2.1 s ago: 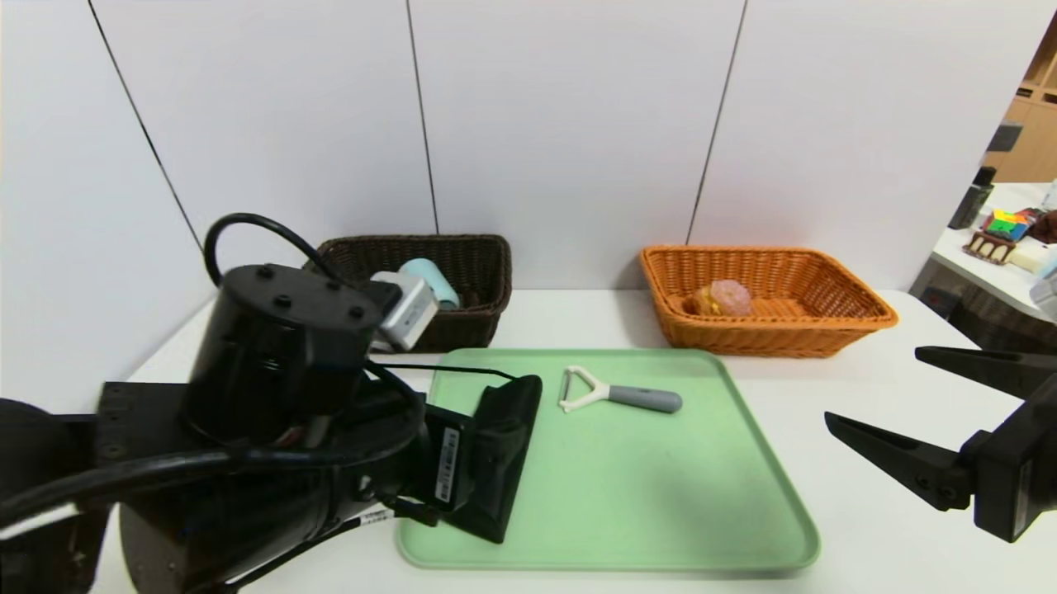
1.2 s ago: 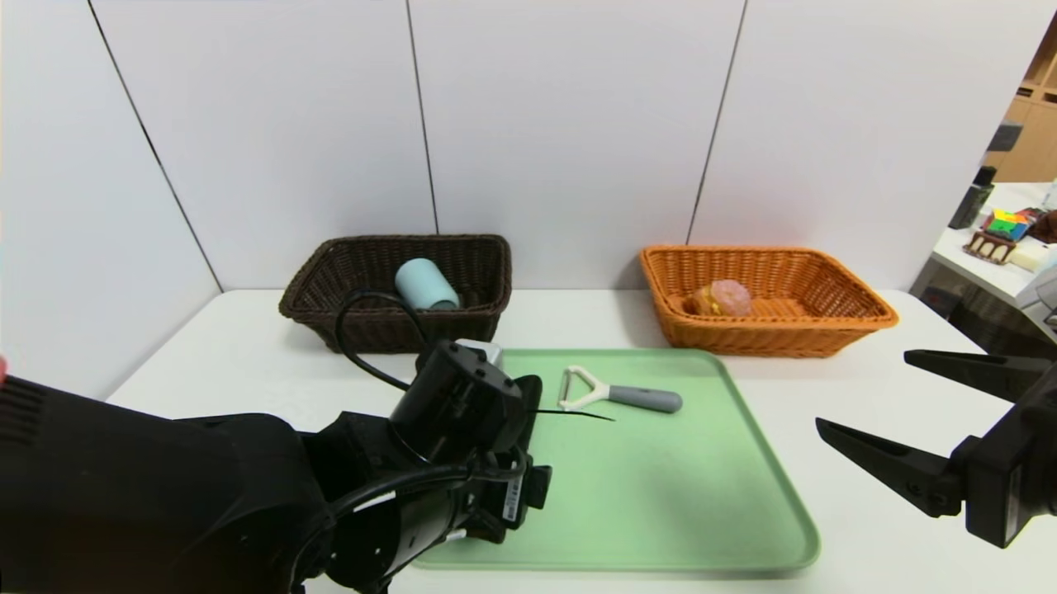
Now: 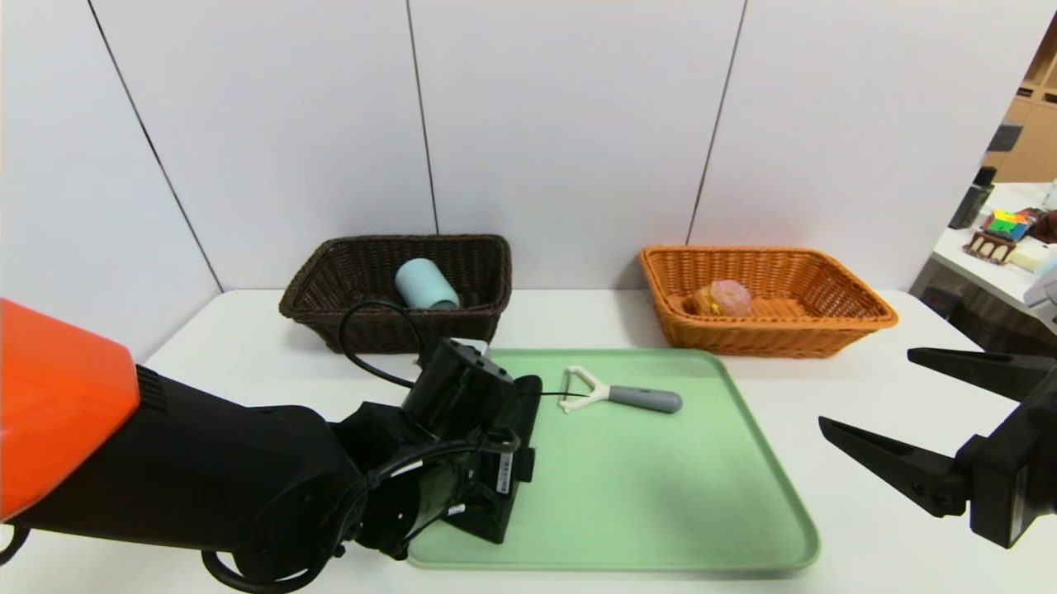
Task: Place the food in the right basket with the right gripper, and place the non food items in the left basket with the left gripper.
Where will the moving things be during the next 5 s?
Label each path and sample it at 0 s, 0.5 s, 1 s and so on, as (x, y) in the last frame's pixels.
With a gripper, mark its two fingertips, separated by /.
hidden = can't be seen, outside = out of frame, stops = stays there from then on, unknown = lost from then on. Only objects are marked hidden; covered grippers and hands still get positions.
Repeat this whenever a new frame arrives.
black glasses case: (492, 460) (492, 460) (482, 457) (482, 449) (481, 431) (446, 344) (407, 247) (366, 188) (381, 211) (389, 234) (393, 233)
left gripper: (535, 454)/(434, 441) (534, 447)/(437, 436) (512, 449)/(454, 441) (510, 445)/(457, 436) (506, 425)/(453, 415) (470, 344)/(419, 332) (430, 253)/(380, 238) (384, 194)/(342, 177) (398, 216)/(365, 197) (406, 247)/(377, 221) (408, 246)/(381, 219)

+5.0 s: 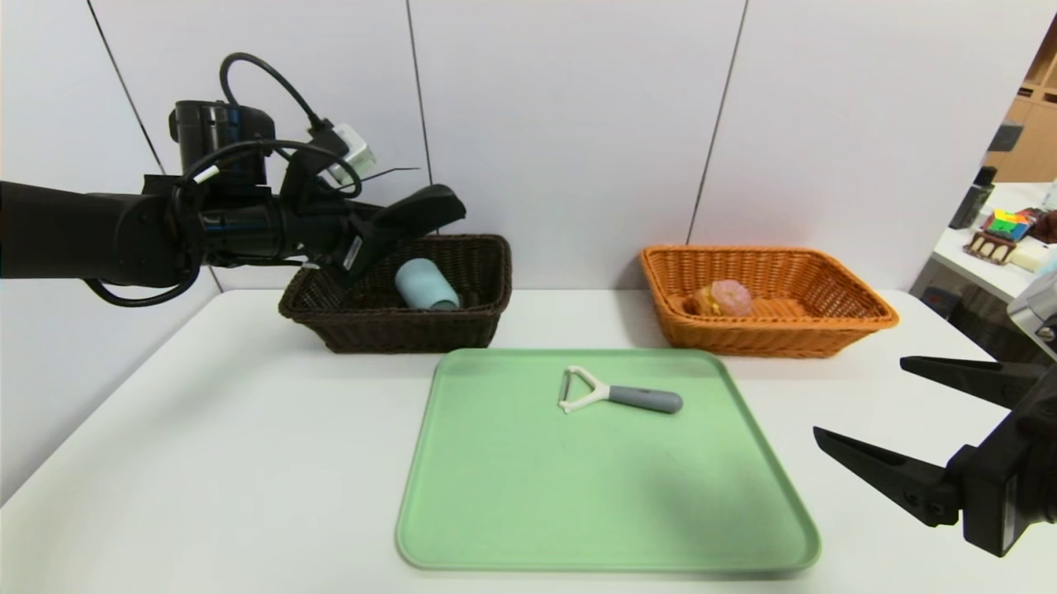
black glasses case: (393, 233) (398, 251) (394, 259) (389, 265) (385, 272) (386, 275) (386, 277) stops
left gripper: (408, 246)/(381, 219) (413, 263)/(386, 240) (413, 269)/(383, 241) (414, 275)/(379, 241) (415, 280)/(375, 241) (404, 272)/(370, 218) (379, 259)/(343, 192) (394, 322)/(352, 231) (436, 387)/(398, 285) (476, 410)/(445, 316) (487, 425)/(473, 332)
right gripper: (813, 429)/(900, 361) (813, 435)/(899, 366) (812, 437)/(897, 368) (810, 439)/(896, 371) (809, 441)/(895, 373) (808, 441)/(893, 374) (807, 442)/(892, 375) (804, 444)/(889, 375) (803, 448)/(886, 376) (803, 454)/(886, 379) (799, 457)/(881, 380)

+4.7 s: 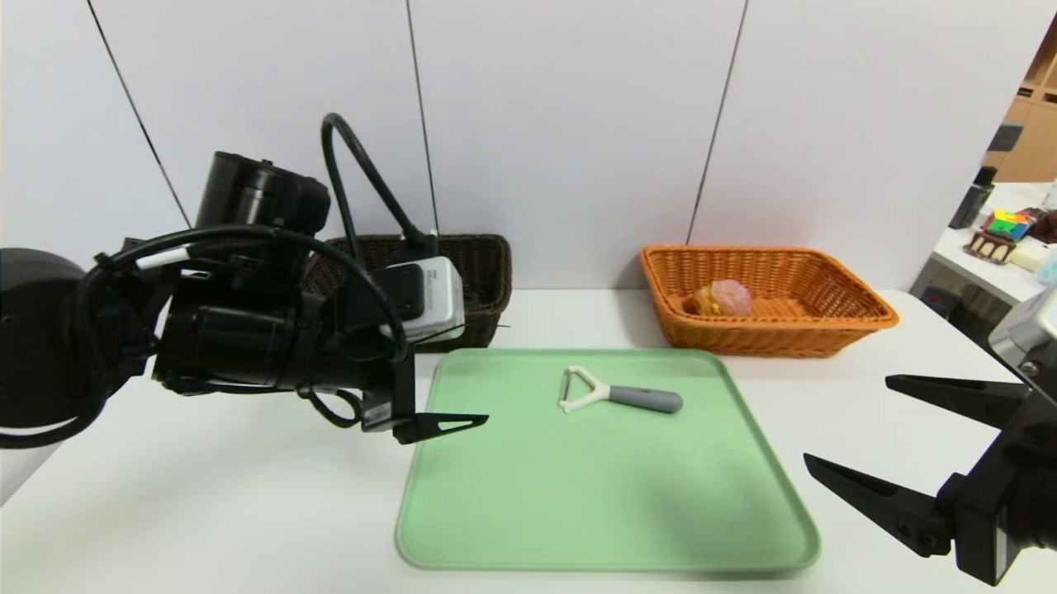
left gripper: (489, 417)/(461, 327) (486, 428)/(479, 335) (483, 439)/(498, 344) (505, 451)/(527, 357) (542, 452)/(563, 364) (594, 434)/(602, 356) (602, 430)/(608, 350) (554, 387)/(557, 297) (467, 349)/(463, 257) (397, 347)/(382, 257) (366, 362)/(331, 283)
right gripper: (803, 455)/(885, 380) (797, 459)/(878, 380) (792, 462)/(871, 380) (794, 475)/(872, 389) (796, 485)/(874, 398) (797, 484)/(874, 398) (797, 486)/(874, 399) (795, 493)/(870, 404) (795, 501)/(870, 412) (796, 499)/(873, 413) (794, 488)/(872, 407)

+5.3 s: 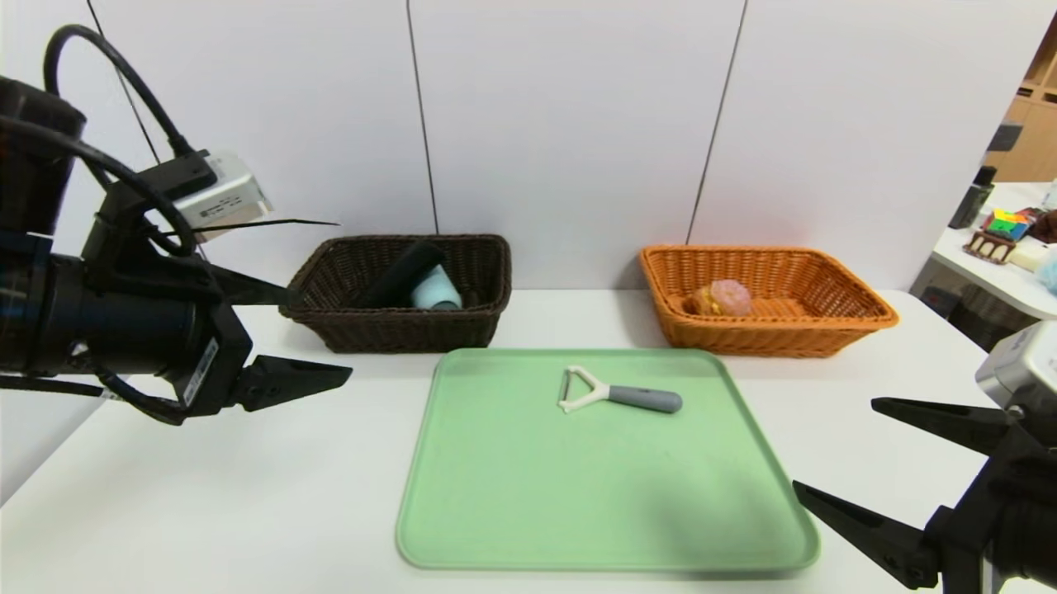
left gripper: (353, 370)/(307, 300) (327, 391)/(262, 322) (321, 396)/(256, 325) (319, 398)/(254, 325) (320, 398)/(255, 326) (320, 401)/(257, 328) (320, 406)/(258, 331) (319, 410)/(259, 334) (320, 417)/(261, 342) (325, 422)/(267, 345) (329, 422)/(273, 345)
right gripper: (793, 482)/(870, 403) (723, 420)/(802, 358) (666, 365)/(729, 305) (640, 347)/(690, 287) (653, 366)/(692, 303) (665, 386)/(695, 319) (658, 393)/(679, 323) (651, 399)/(663, 328) (639, 409)/(646, 337) (644, 422)/(647, 348) (642, 428)/(645, 354)

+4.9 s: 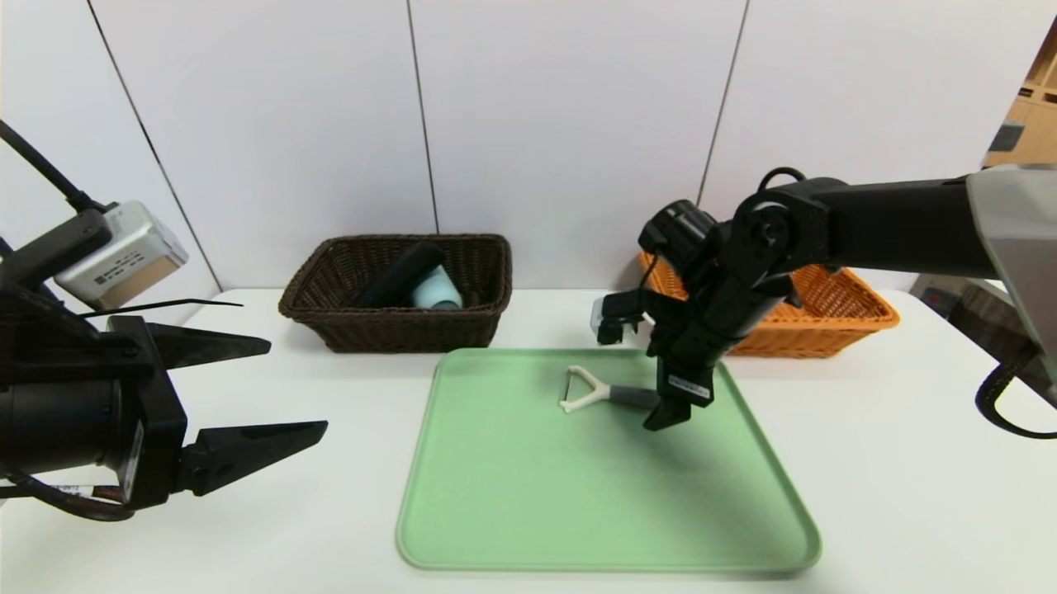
white peeler with grey handle: (618, 393) (618, 393) (618, 393) (618, 393) (618, 393) (617, 391) (613, 370) (607, 345) (590, 309) (545, 286) (499, 263)
right gripper: (642, 427)/(646, 353) (639, 431)/(643, 357) (635, 434)/(640, 360) (633, 436)/(637, 364) (635, 423)/(638, 377) (637, 405)/(639, 390) (633, 384)/(635, 367) (626, 361)/(630, 343) (608, 330)/(615, 311) (563, 307)/(570, 289) (518, 283)/(526, 267)

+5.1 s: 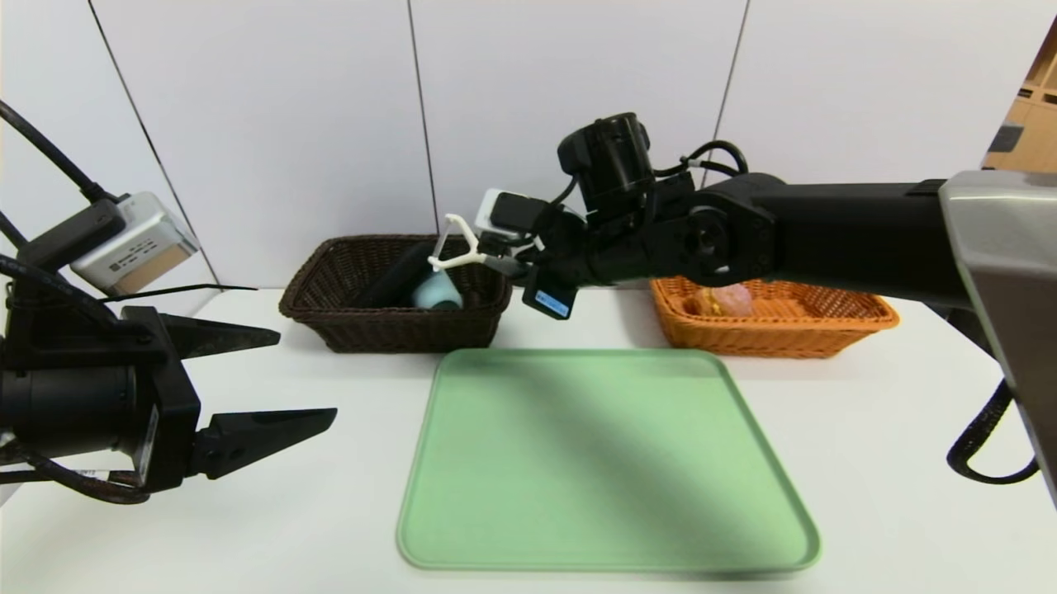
white peeler with grey handle: (487, 257) (458, 226) (436, 211) (431, 209) (435, 207) (439, 215) (440, 221) (448, 245) (462, 290) stops
left gripper: (337, 409)/(281, 337) (335, 415)/(279, 343) (334, 423)/(278, 348) (332, 428)/(276, 350) (332, 431)/(277, 354) (332, 437)/(278, 358) (333, 439)/(279, 361) (334, 441)/(280, 363) (335, 441)/(281, 363) (334, 439)/(279, 362) (330, 450)/(276, 373)
right gripper: (505, 277)/(514, 261) (473, 248)/(483, 233) (446, 237)/(459, 224) (439, 237)/(453, 224) (440, 235)/(454, 224) (441, 241)/(456, 231) (442, 246)/(457, 237) (439, 254)/(464, 237) (431, 264)/(479, 231) (478, 252)/(519, 215) (555, 299)/(604, 261)

